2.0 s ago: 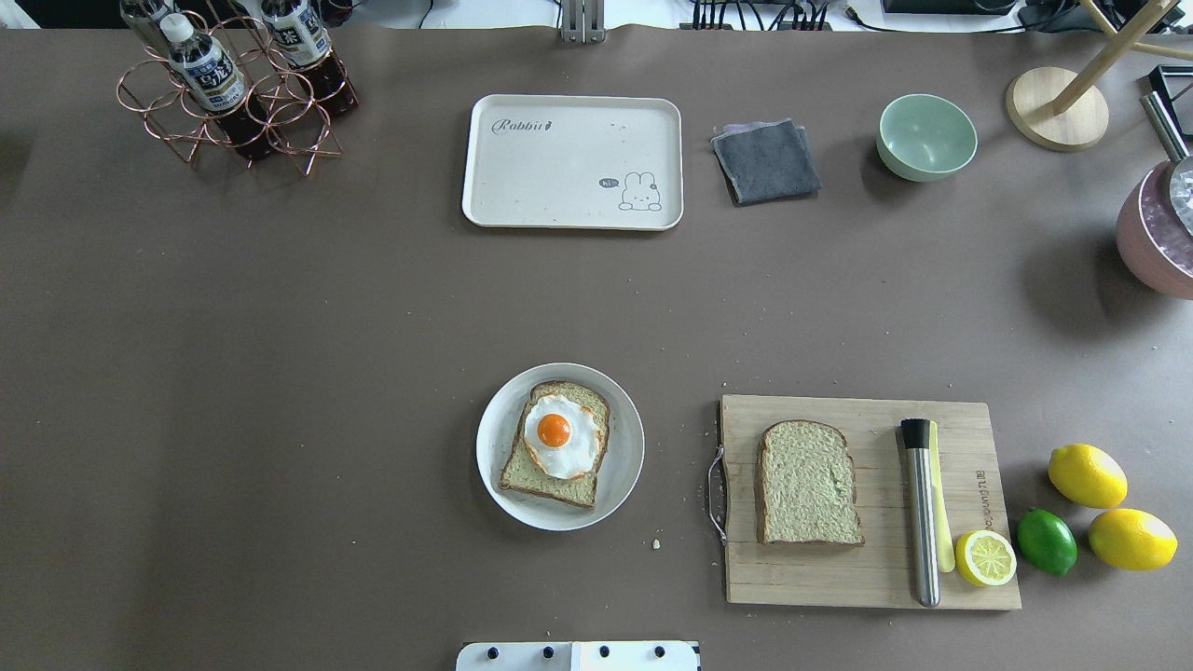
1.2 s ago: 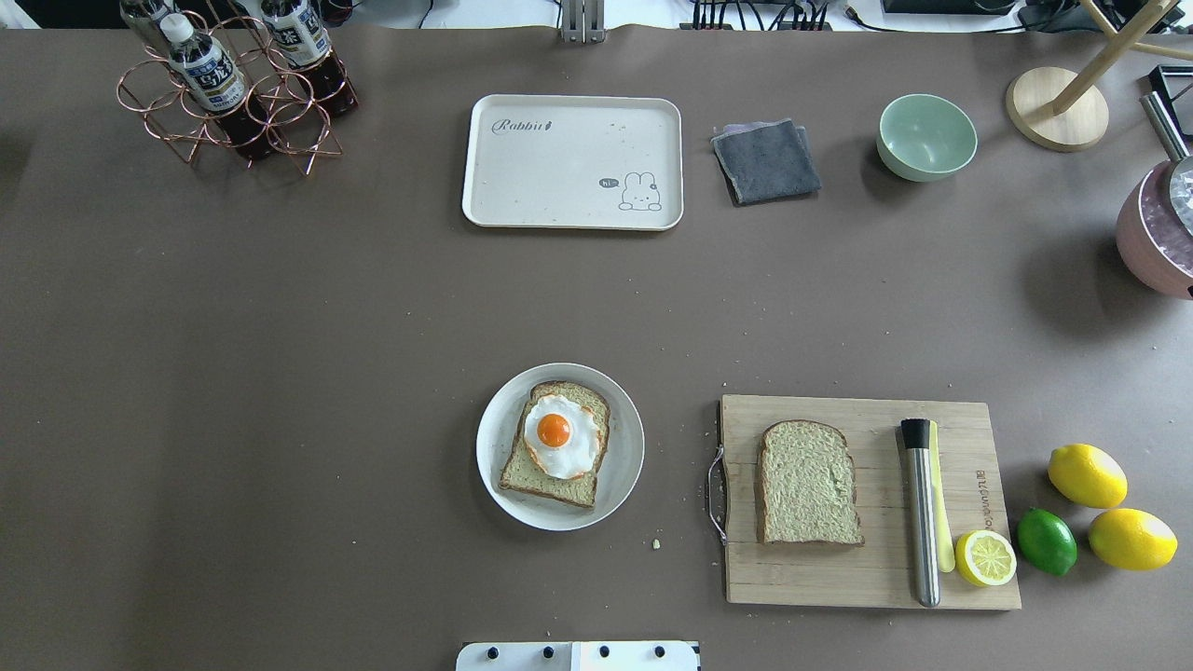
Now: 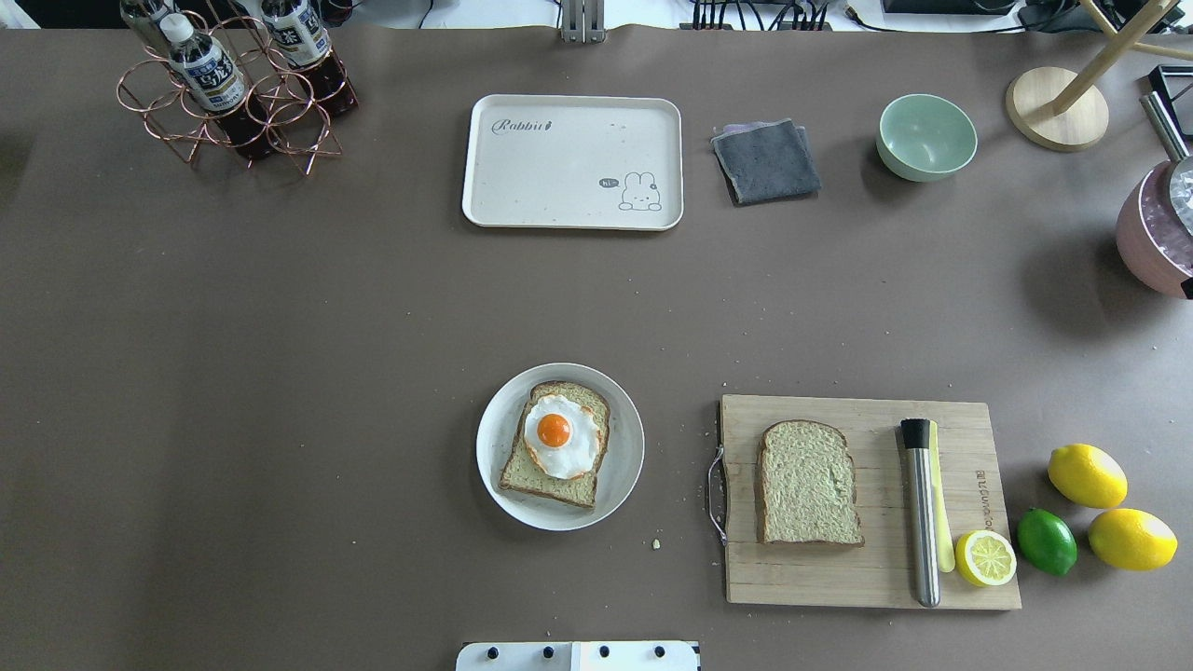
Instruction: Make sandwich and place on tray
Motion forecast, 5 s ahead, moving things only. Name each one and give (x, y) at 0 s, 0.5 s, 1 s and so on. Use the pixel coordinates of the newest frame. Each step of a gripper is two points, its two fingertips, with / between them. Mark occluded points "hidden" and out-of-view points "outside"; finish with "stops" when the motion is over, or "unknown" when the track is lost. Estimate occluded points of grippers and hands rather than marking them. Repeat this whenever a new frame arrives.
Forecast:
robot's right gripper: (1191, 291)/outside outside outside outside outside outside outside outside (1153, 291)/outside (1042, 334)/(1107, 324) (944, 379)/(1011, 372)

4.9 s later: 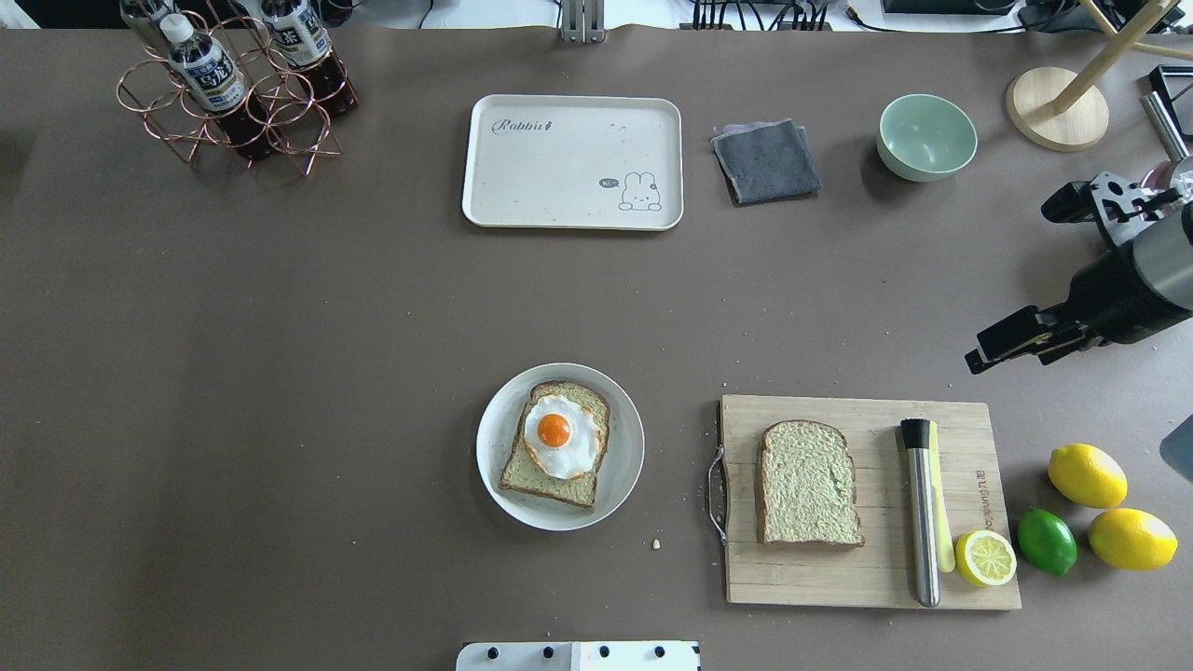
plain bread slice: (809, 485) (809, 485) (809, 485) (809, 485) (809, 485) (809, 485) (809, 485) (812, 485) (806, 476) (733, 462) (644, 448)
robot's right gripper: (972, 365)/(1037, 357) (880, 420)/(947, 419) (845, 462)/(911, 465) (836, 472)/(897, 474) (833, 481)/(891, 482) (832, 485)/(887, 486) (833, 490)/(879, 490) (835, 492)/(871, 492) (844, 484)/(847, 484) (792, 456)/(795, 456) (683, 444)/(686, 445)

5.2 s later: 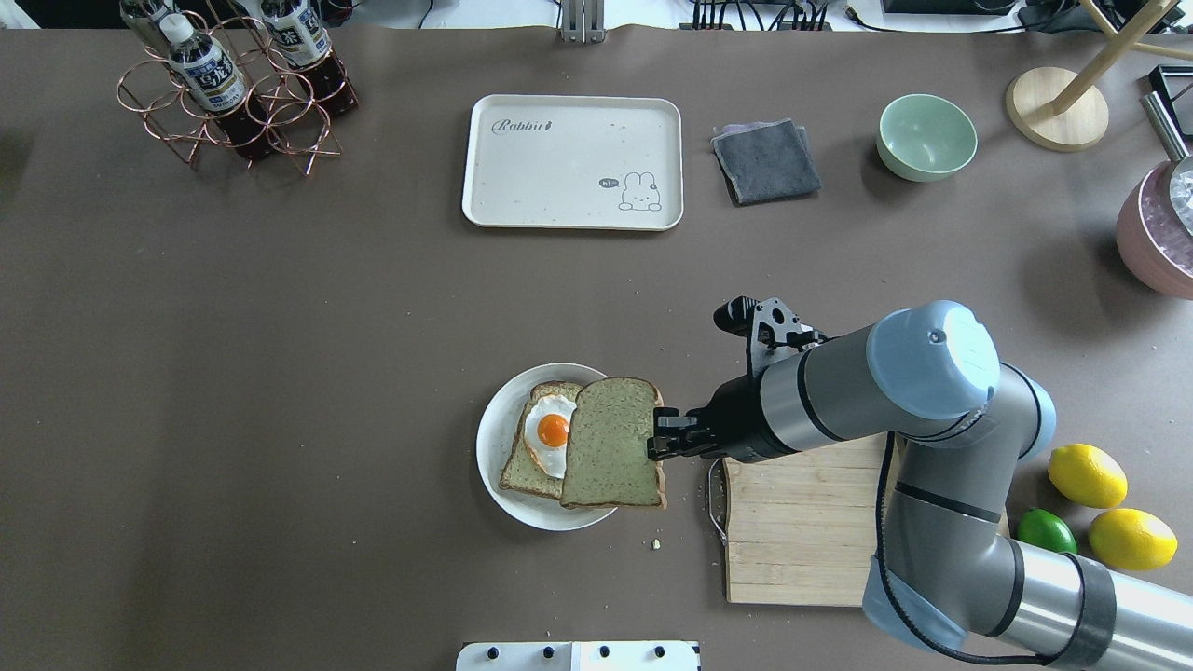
plain bread slice: (613, 444) (575, 442) (551, 439) stops
robot's left gripper: outside outside outside outside outside outside (189, 340)/(248, 325) (359, 388)/(421, 377) (448, 420)/(486, 417) (473, 429)/(506, 427) (476, 435)/(500, 433)
robot's right gripper: (653, 448)/(656, 449) (604, 452)/(606, 453) (587, 445)/(589, 446) (583, 449)/(587, 450) (568, 437)/(609, 447) (597, 392)/(662, 412) (698, 313)/(766, 335) (884, 279)/(953, 290) (1011, 292)/(1078, 296) (1035, 302)/(1102, 305) (1039, 305)/(1106, 308)

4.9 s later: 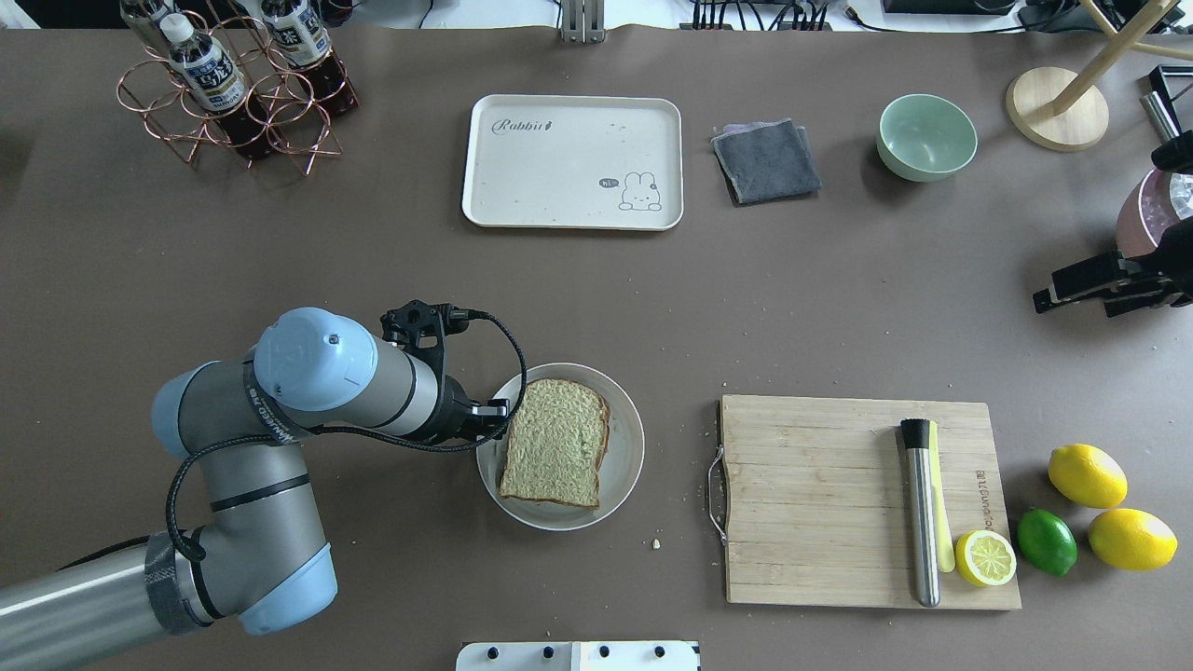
plain bread slice: (554, 444) (561, 434) (569, 423) (569, 351) (575, 238) (585, 164) (587, 139) stops
round white plate: (561, 447) (564, 441) (568, 431) (567, 359) (571, 246) (578, 173) (579, 148) stops
brown-crusted bread slice: (557, 445) (560, 439) (565, 429) (567, 358) (571, 246) (578, 173) (580, 148) stops
robot's left gripper: (475, 434)/(502, 432) (480, 439)/(494, 438) (487, 438)/(489, 437) (485, 379)/(486, 378) (493, 251)/(495, 251) (508, 170)/(509, 169) (509, 151)/(514, 150) (444, 159)/(493, 145) (325, 173)/(381, 155) (124, 215)/(179, 214) outside
robot's right gripper: (1038, 305)/(1105, 308) (1038, 305)/(1105, 308) (1037, 305)/(1104, 308) (1036, 305)/(1103, 308) (1036, 302)/(1103, 306) (1040, 294)/(1107, 297) (1038, 289)/(1105, 292) (1034, 283)/(1101, 287) (1084, 256)/(1153, 261) (1170, 246)/outside outside

